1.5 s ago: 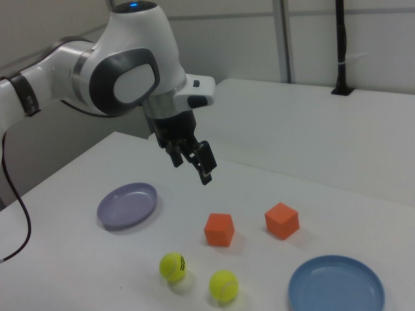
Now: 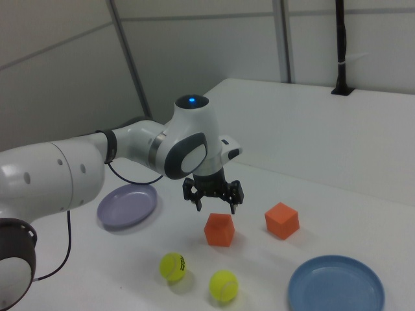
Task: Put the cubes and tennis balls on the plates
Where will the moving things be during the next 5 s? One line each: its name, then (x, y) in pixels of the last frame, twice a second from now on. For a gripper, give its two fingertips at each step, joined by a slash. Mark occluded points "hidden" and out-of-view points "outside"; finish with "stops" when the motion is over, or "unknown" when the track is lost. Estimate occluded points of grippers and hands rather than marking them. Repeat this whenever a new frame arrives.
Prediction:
orange cube: (219, 229) (219, 229) (219, 229) (218, 224) (232, 227) (270, 246) (308, 266) (317, 272) (324, 278) (327, 281) (327, 281)
gripper: (234, 212)/(202, 209) (232, 222)/(201, 219) (233, 228)/(203, 225) (231, 238)/(206, 235) (237, 220)/(216, 218) (295, 243)/(271, 236) (325, 274)/(301, 265) (335, 286)/(311, 277) (351, 278)/(313, 264) (317, 222)/(282, 212) (293, 214)/(266, 198)

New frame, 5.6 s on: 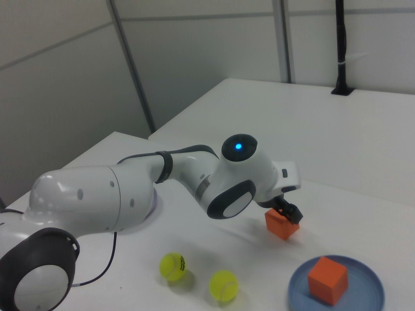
orange cube: (282, 220) (281, 218) (290, 225) (307, 240) (324, 255) (331, 263) (331, 267) stops
gripper: (294, 222)/(269, 205) (295, 228)/(271, 213) (292, 200)/(273, 190) (317, 223)/(295, 210) (337, 267)/(315, 252) (349, 270)/(326, 254) (353, 273)/(320, 250) (269, 219)/(235, 200) (239, 268)/(208, 255) (242, 280)/(211, 267) (244, 295)/(213, 282)

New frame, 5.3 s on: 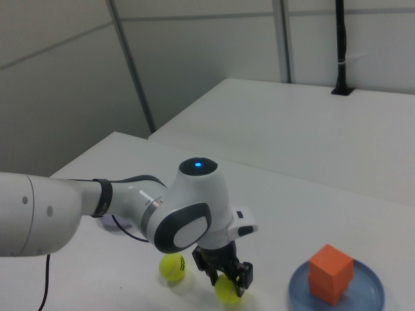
yellow tennis ball: (229, 288) (193, 248) (157, 209) (134, 190) (127, 199) (121, 209) (123, 212) (123, 213) (123, 213) hidden hidden
gripper: (242, 296)/(218, 286) (232, 244)/(208, 238) (161, 188)/(140, 185) (147, 195)/(129, 195) (135, 206)/(117, 207) (130, 208)/(113, 209) (134, 196)/(111, 195) (167, 205)/(140, 198) (172, 243)/(145, 233) (183, 258)/(156, 246) (184, 269)/(158, 257)

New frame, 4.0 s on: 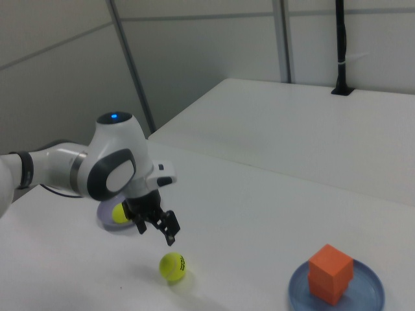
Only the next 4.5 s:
yellow tennis ball: (123, 213) hidden hidden hidden hidden (123, 213) (120, 214) (117, 215) (115, 216) (112, 216)
yellow tennis ball with black logo: (172, 267) (173, 267) (173, 268) (173, 268) (174, 247) (156, 197) (140, 191) (129, 196) (137, 195) (144, 194)
gripper: (172, 243)/(145, 233) (183, 258)/(156, 246) (184, 269)/(158, 257) (190, 278)/(164, 266) (187, 256)/(169, 248) (169, 194)/(150, 188) (149, 199)/(132, 195) (140, 201)/(123, 199) (141, 196)/(118, 193) (165, 178)/(142, 172)

